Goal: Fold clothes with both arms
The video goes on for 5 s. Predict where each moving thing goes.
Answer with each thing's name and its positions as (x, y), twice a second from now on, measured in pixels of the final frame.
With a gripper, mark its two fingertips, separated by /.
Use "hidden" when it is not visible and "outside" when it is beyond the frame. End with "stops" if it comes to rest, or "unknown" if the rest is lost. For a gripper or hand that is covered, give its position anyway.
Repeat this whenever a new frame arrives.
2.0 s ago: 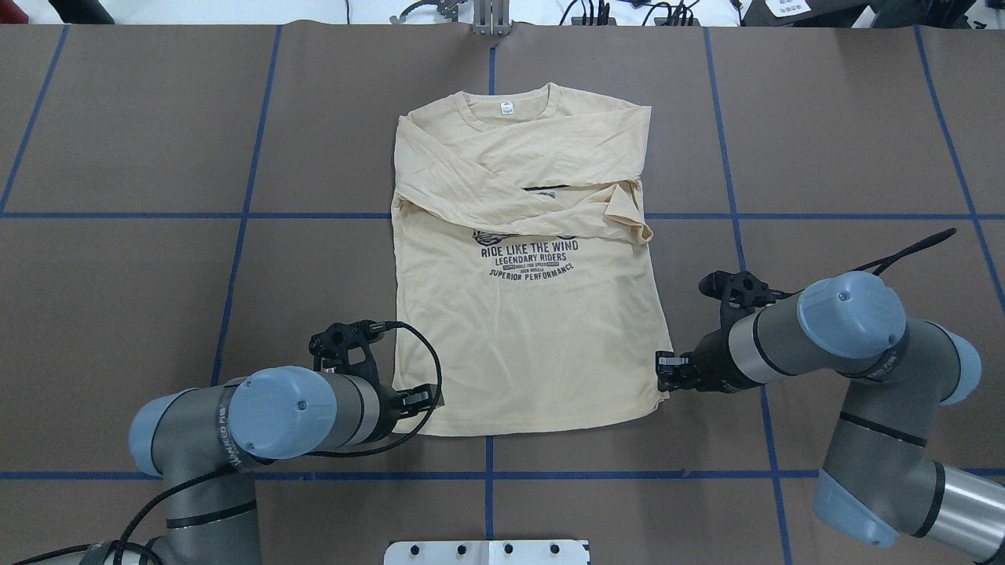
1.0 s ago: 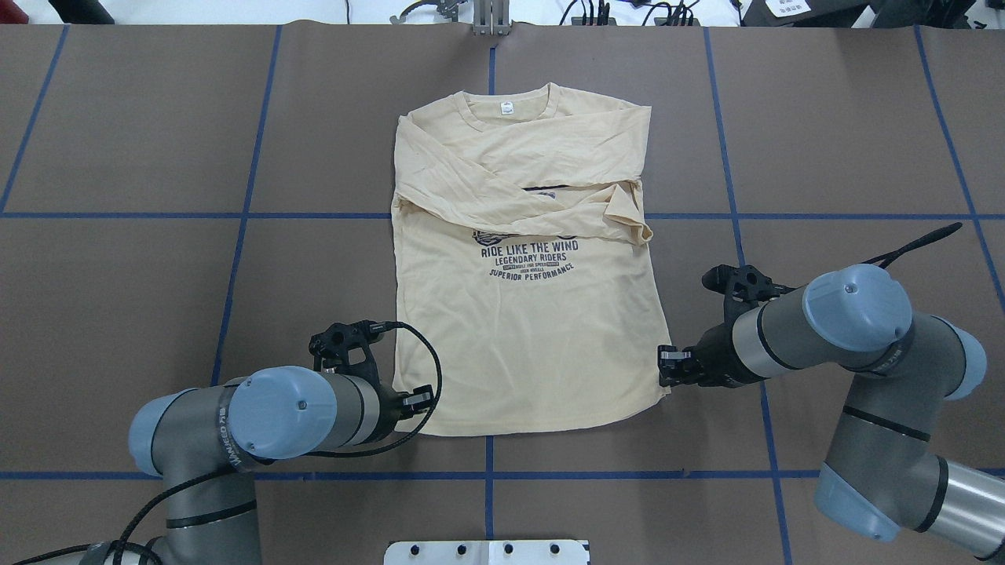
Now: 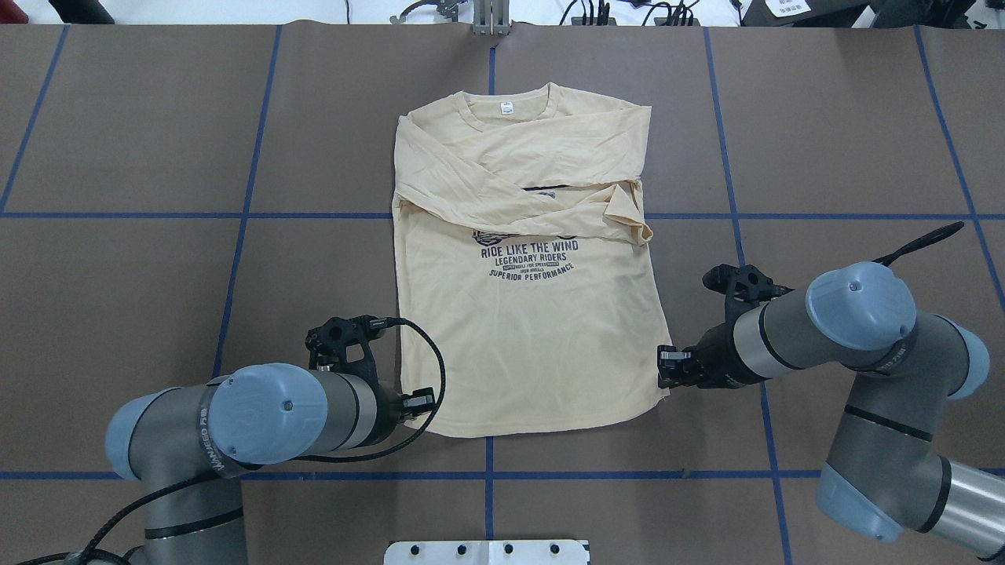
cream printed shirt: (525, 267) (523, 281) (524, 315) (524, 330) (522, 303) (521, 281) (520, 258) (519, 249) (518, 246) stops
robot's left gripper: (412, 409)/(413, 409) (394, 419)/(396, 419) (395, 476)/(396, 475) (400, 503)/(402, 503) (388, 419)/(390, 419) (371, 341)/(373, 340) (357, 270)/(359, 269) (347, 238)/(349, 237) (362, 219)/(364, 219) (363, 188)/(364, 188) (377, 185)/(378, 185)
robot's right gripper: (661, 382)/(662, 382) (668, 395)/(669, 395) (690, 446)/(691, 446) (688, 444)/(689, 445) (700, 335)/(701, 335) (705, 266)/(706, 266) (701, 244)/(702, 245) (693, 229)/(694, 230) (678, 207)/(678, 207) (667, 187)/(668, 188) (654, 167)/(655, 167)

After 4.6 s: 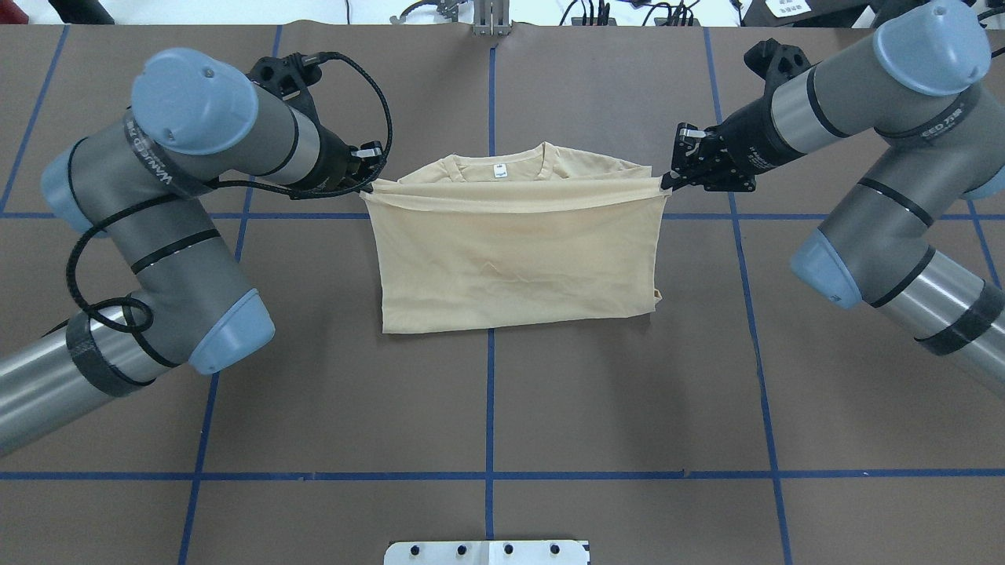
robot's left gripper: (366, 187)/(367, 186) (378, 186)/(379, 185) (393, 180)/(394, 179) (399, 173)/(400, 173) (394, 169)/(395, 168) (397, 166)/(398, 166) (385, 170)/(409, 161) (370, 171)/(419, 152) (373, 162)/(423, 142) (367, 160)/(417, 139) (362, 163)/(413, 142)
robot's right gripper: (664, 184)/(665, 185) (651, 163)/(652, 164) (642, 159)/(643, 160) (644, 160)/(645, 161) (644, 159)/(645, 159) (639, 155)/(640, 155) (636, 150)/(641, 153) (623, 133)/(663, 156) (609, 144)/(654, 175) (627, 194)/(671, 226) (627, 237)/(672, 268)

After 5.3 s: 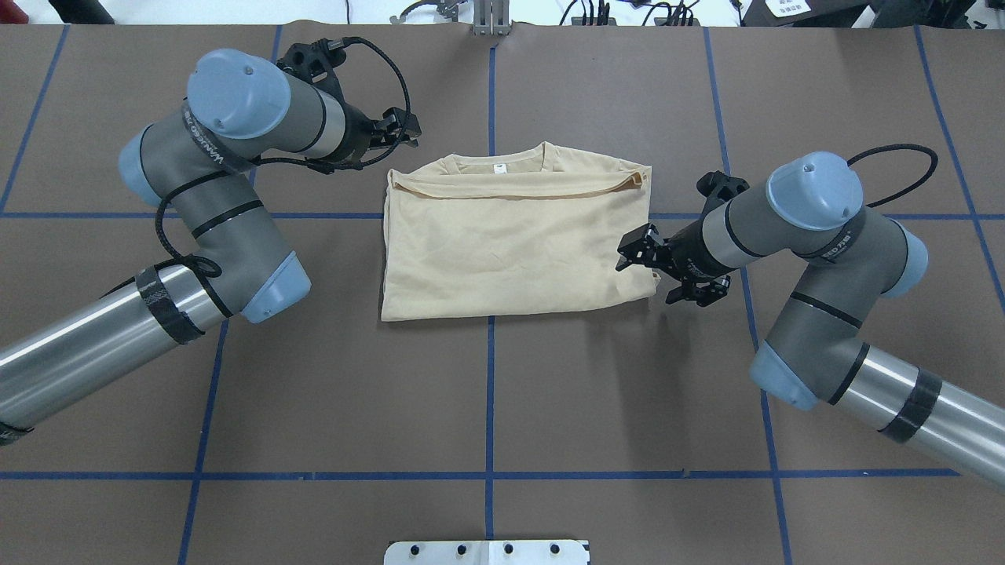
cream printed shirt: (518, 234) (518, 234) (518, 234) (518, 235) (512, 253) (506, 295) (506, 338) (508, 361) stops
robot's left gripper: (363, 163)/(413, 142) (362, 163)/(413, 143) (361, 163)/(412, 142) (359, 165)/(409, 144) (358, 166)/(408, 145) (359, 165)/(409, 144) (361, 162)/(412, 141) (360, 164)/(411, 143) (346, 186)/(397, 167) (319, 231)/(368, 213) (326, 276)/(371, 259)
robot's right gripper: (620, 266)/(666, 296) (616, 280)/(662, 309) (620, 283)/(655, 305) (636, 292)/(639, 293) (620, 314)/(622, 316) (565, 403)/(567, 404) (526, 473)/(530, 475) (503, 467)/(540, 490) (515, 341)/(567, 384) (569, 229)/(615, 274) (582, 210)/(628, 253)

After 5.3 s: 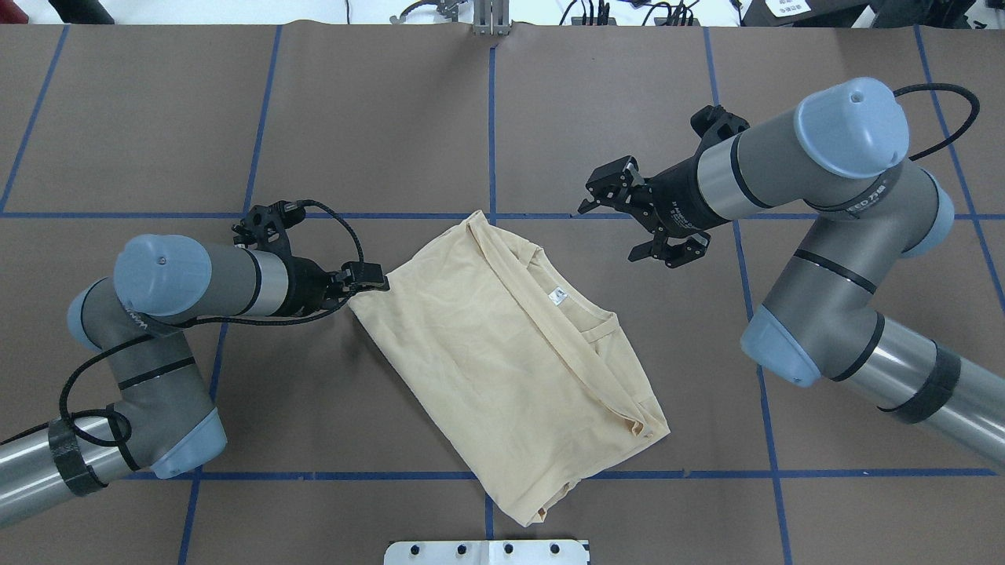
robot's left gripper: (341, 301)/(386, 284) (350, 302)/(393, 286) (356, 300)/(395, 286) (360, 297)/(388, 287) (357, 293)/(384, 283) (360, 290)/(367, 288) (353, 293)/(363, 289) (340, 296)/(372, 285) (344, 301)/(373, 291) (349, 301)/(373, 292) (361, 298)/(362, 297)

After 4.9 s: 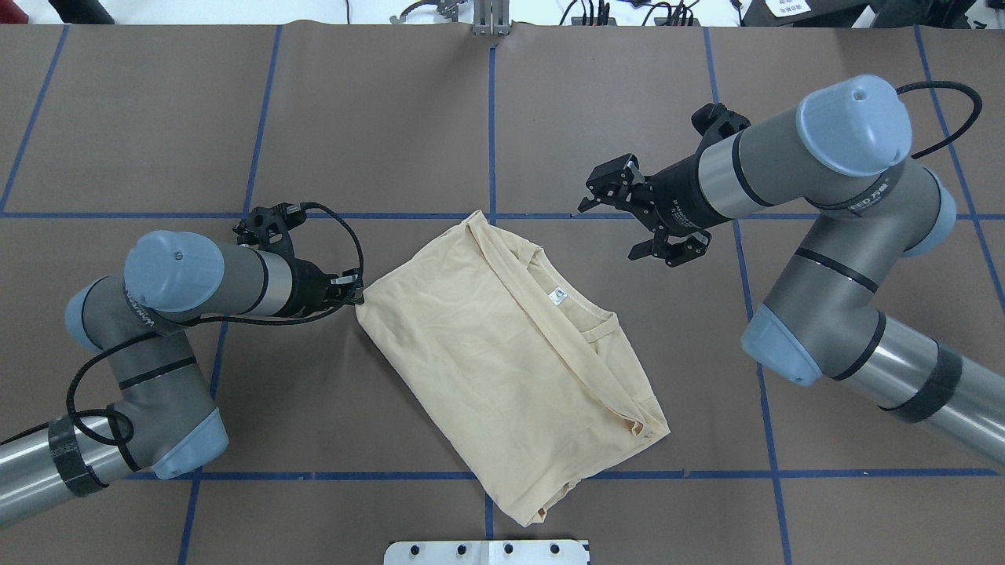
cream printed shirt: (509, 366) (504, 357) (500, 349) (495, 340) (482, 319) (469, 299) (464, 292) stops
robot's left gripper: (360, 298)/(361, 297) (366, 294)/(366, 294) (365, 266)/(366, 266) (369, 224)/(370, 224) (383, 188)/(384, 188) (381, 166)/(381, 166) (391, 153)/(392, 153) (389, 149)/(399, 145) (338, 140)/(378, 123) (292, 127)/(338, 110) (265, 129)/(313, 112)
robot's right gripper: (583, 208)/(628, 252) (584, 207)/(630, 251) (586, 207)/(631, 251) (587, 208)/(632, 251) (588, 208)/(633, 251) (586, 213)/(631, 255) (586, 214)/(631, 257) (585, 211)/(630, 253) (572, 225)/(617, 265) (546, 268)/(601, 293) (519, 315)/(581, 318)

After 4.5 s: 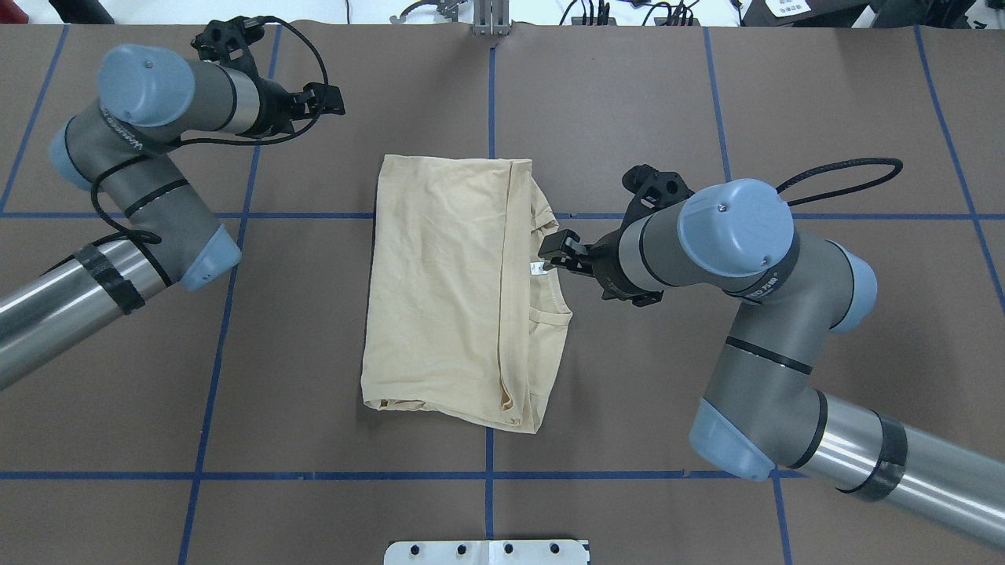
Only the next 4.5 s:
robot's left gripper: (295, 127)/(342, 110) (266, 128)/(314, 111) (258, 131)/(307, 114) (257, 134)/(305, 117) stops
robot's right gripper: (548, 264)/(602, 291) (521, 311)/(582, 316) (506, 359)/(568, 351) (493, 376)/(551, 365) (502, 378)/(559, 367) (513, 382)/(571, 370) (541, 384)/(598, 373) (541, 361)/(600, 348) (523, 315)/(582, 298) (500, 278)/(554, 261)

